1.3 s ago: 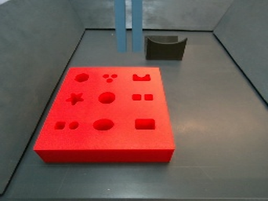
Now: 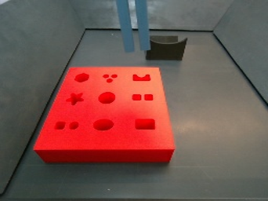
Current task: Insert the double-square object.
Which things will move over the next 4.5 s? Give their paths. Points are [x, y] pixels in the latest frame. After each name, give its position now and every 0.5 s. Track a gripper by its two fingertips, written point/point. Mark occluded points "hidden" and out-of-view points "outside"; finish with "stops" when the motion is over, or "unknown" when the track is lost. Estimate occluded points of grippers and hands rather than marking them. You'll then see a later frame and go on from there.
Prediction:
blue double-square peg: [131, 0] [138, 21] [145, 40] [145, 54] [138, 60] [138, 61] [138, 63] [138, 71] [140, 82] [143, 87]
gripper: outside outside [156, 29]/[131, 32] [153, 44]/[131, 47] [147, 47]/[125, 49] [147, 48]/[124, 49] [148, 49]/[125, 50] [145, 57]/[124, 58] [153, 76]/[133, 76] [154, 76]/[134, 76]

